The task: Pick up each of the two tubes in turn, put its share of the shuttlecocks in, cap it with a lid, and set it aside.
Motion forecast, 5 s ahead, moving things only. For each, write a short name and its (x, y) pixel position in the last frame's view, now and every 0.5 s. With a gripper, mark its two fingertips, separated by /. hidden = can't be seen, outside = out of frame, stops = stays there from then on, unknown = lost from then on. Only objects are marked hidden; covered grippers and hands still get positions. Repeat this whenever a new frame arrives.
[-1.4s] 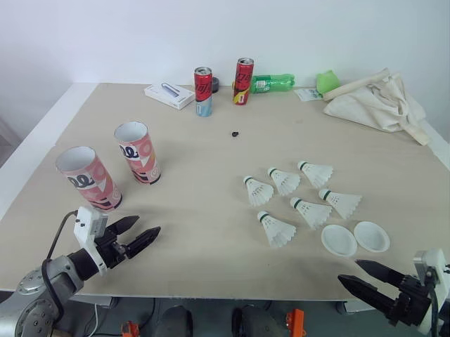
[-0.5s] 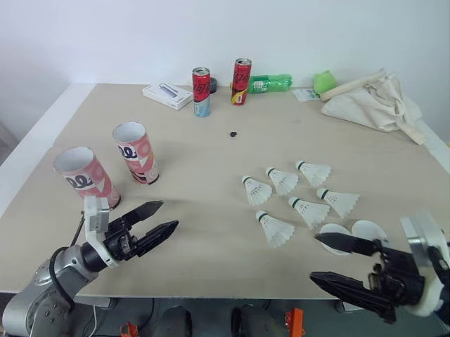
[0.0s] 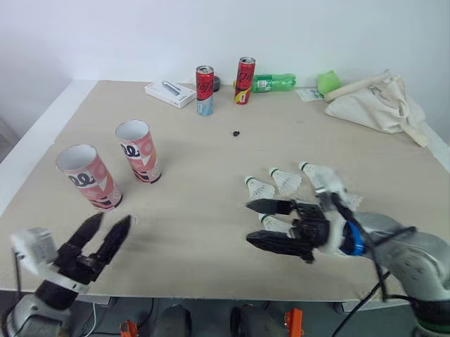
pink patterned tube: (89, 179) (89, 177) (88, 175) (88, 173) (87, 170) (88, 169) (81, 164) (70, 157) (91, 164) (132, 181) (173, 197)
left gripper: (103, 213)/(131, 216) (94, 207)/(123, 209) (84, 202)/(115, 203) (75, 197)/(108, 197) (77, 186)/(112, 186) (77, 176)/(114, 174) (69, 169)/(109, 167) (58, 165)/(99, 161) (80, 169)/(114, 173) (123, 178)/(144, 196) (167, 188)/(175, 219)
right gripper: (245, 205)/(246, 238) (242, 201)/(239, 233) (239, 197)/(232, 227) (236, 193)/(224, 222) (236, 195)/(225, 223) (236, 197)/(225, 225) (239, 201)/(229, 229) (243, 205)/(234, 234) (252, 213)/(240, 240) (266, 225)/(246, 246) (280, 237)/(253, 252)

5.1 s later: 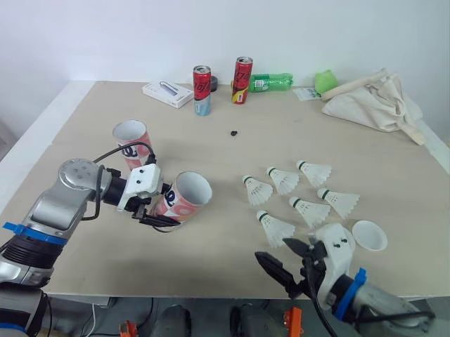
pink patterned tube: (181, 201) (182, 201) (182, 202) (183, 202) (186, 198) (188, 195) stops
white shuttlecock: (277, 229) (275, 229) (274, 228) (275, 221) (249, 183) (219, 177) (208, 180) (201, 184) (195, 187) stops
white shuttlecock: (258, 191) (259, 191) (260, 191) (260, 191) (260, 191) (260, 191) (260, 191) (260, 191) (260, 191) (259, 188) (251, 168)
left gripper: (176, 190)/(181, 224) (177, 190)/(182, 225) (177, 191)/(183, 225) (178, 191)/(183, 225) (180, 186)/(186, 220) (182, 184)/(187, 217) stops
right gripper: (283, 239)/(255, 253) (282, 237)/(258, 248) (280, 234)/(262, 242) (275, 228)/(266, 232) (251, 192)/(246, 197) (228, 177)/(223, 190) (233, 180)/(225, 194) (245, 186)/(233, 199) (256, 191)/(241, 204) (249, 187)/(239, 197) (246, 170)/(242, 174)

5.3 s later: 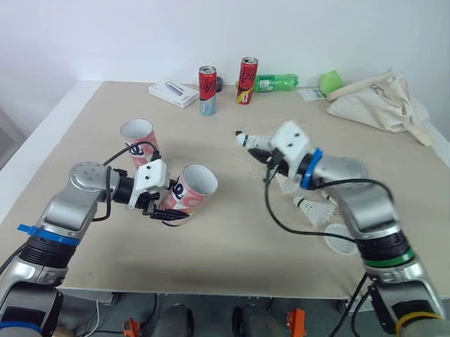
white shuttlecock: (257, 144) (224, 163) (210, 172) (201, 185) stops
white shuttlecock: (316, 211) (316, 211) (318, 211) (323, 213) (323, 213) (323, 213) (323, 213) (315, 209) (312, 207) (278, 164) (225, 168)
white shuttlecock: (342, 202) (345, 201) (347, 201) (352, 204) stops
right gripper: (252, 149)/(247, 151) (221, 173)/(217, 177) (205, 159)/(212, 187) (267, 154)/(267, 185) (301, 190)/(293, 214) (334, 225)/(318, 243) (328, 218)/(308, 231) (316, 216)/(309, 219) (309, 214)/(304, 217) (280, 176)/(276, 180) (231, 175)/(229, 180)

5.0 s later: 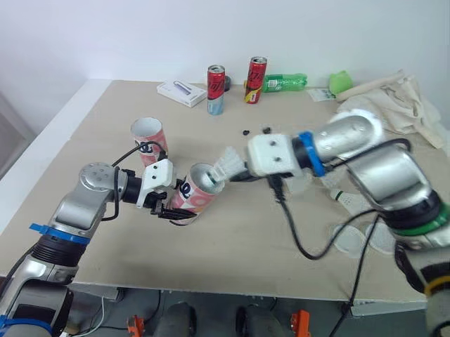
pink patterned tube: (196, 194) (203, 195) (210, 196) (219, 197) (218, 197) (219, 197) (223, 196) (230, 198) (233, 209) (235, 209) (237, 206)
white shuttlecock: (225, 168) (226, 175) (227, 182) (231, 187) hidden (233, 186) (235, 185) (233, 183) (236, 197) (238, 200) (240, 198)
white shuttlecock: (352, 204) (352, 204) (352, 204) (350, 201) hidden (347, 199) (349, 200) (345, 197) (344, 196) (346, 178) (346, 176)
white round lid: (349, 242) (349, 242) (349, 242) (348, 239) (345, 237) (343, 235) (347, 237) (343, 233) stops
left gripper: (191, 184)/(198, 215) (198, 185)/(203, 216) (205, 187)/(209, 218) (213, 189)/(216, 220) (213, 188)/(216, 219) (214, 188)/(217, 218) (218, 188)/(221, 218) (228, 191)/(236, 222) (232, 201)/(239, 232) (234, 200)/(241, 232) (236, 197)/(243, 229)
right gripper: (231, 175)/(229, 180) (233, 174)/(232, 178) (236, 173)/(235, 177) (235, 173)/(235, 178) (223, 186)/(224, 190) (217, 189)/(219, 193) (250, 166)/(251, 170) (312, 186)/(312, 197) (334, 196)/(335, 224) (329, 204)/(333, 234) (329, 216)/(331, 226)

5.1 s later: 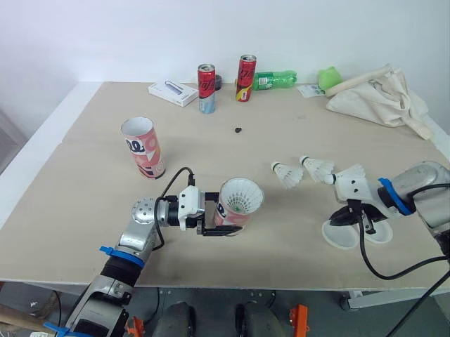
white round lid: (340, 234) (317, 201) (292, 182) (263, 181) (249, 183) (244, 186) stops
right gripper: (329, 218)/(330, 224) (308, 183)/(308, 189) (282, 163)/(282, 169) (250, 165)/(252, 171) (234, 169)/(236, 173) (228, 173)/(230, 177) (218, 165)/(231, 190) (226, 140)/(238, 169) (247, 183)/(249, 187) (251, 191)/(254, 195) (246, 186)/(249, 190)

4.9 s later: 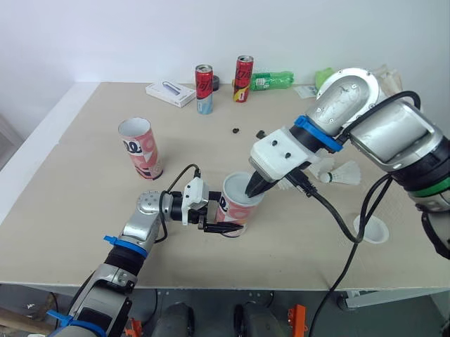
pink patterned tube: (239, 204) (240, 201) (239, 199) (238, 196) (248, 189) (260, 179) (272, 170) (346, 178) (435, 190) (435, 187) (434, 185)
white round lid: (243, 188) (242, 183) (242, 181) (241, 179) (253, 170) (268, 160) (283, 149) hidden hidden hidden hidden
left gripper: (238, 197)/(243, 227) (240, 195)/(247, 223) (229, 198)/(234, 227) (217, 200)/(221, 232) (210, 199)/(213, 231) (203, 196)/(207, 230) (197, 193)/(200, 229) (206, 190)/(210, 225) (219, 186)/(224, 221) stops
right gripper: (245, 192)/(249, 197) (249, 160)/(251, 165) (261, 182)/(260, 199) (273, 204)/(268, 233) (274, 198)/(267, 226) (273, 186)/(263, 209) (271, 173)/(259, 192) (343, 173)/(332, 187) (432, 176)/(424, 185) (431, 178)/(417, 190) (430, 181)/(409, 194)

